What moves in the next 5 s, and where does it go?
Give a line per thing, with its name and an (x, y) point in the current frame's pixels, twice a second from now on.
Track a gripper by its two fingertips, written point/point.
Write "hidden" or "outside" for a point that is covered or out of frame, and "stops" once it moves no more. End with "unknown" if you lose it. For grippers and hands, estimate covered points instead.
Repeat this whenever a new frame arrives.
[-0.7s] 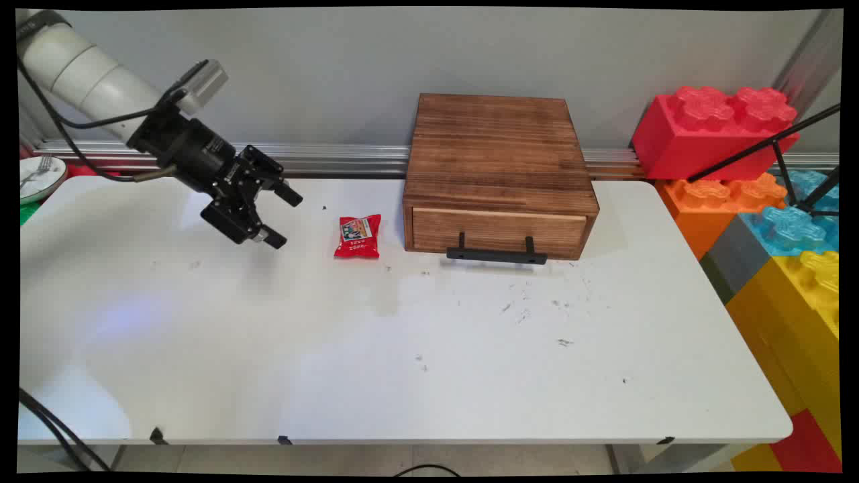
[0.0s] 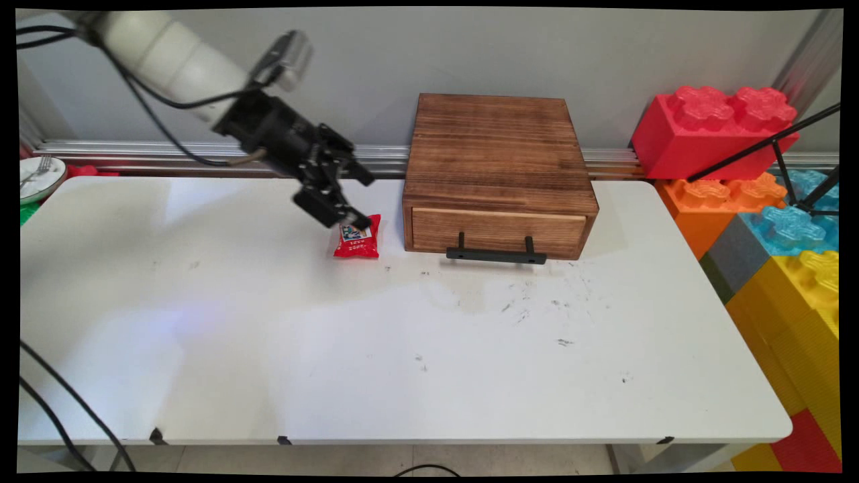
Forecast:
wooden drawer with black handle: (494, 185) (494, 185) (494, 185) (494, 185) (494, 185) (495, 193) (496, 201) (497, 211) (499, 232) (501, 253) (503, 266)
blue cardboard box: hidden hidden hidden hidden hidden hidden hidden hidden (482, 234) (482, 254) (482, 267)
robot gripper: (370, 180)/(365, 225) (417, 193)/(409, 239) (464, 205)/(452, 254) (476, 222)/(468, 269) (488, 239)/(484, 284) (489, 255)/(486, 302) (489, 270)/(487, 321) (488, 286)/(487, 340) (486, 312)/(484, 371) (484, 339)/(482, 402) (482, 357)/(479, 423)

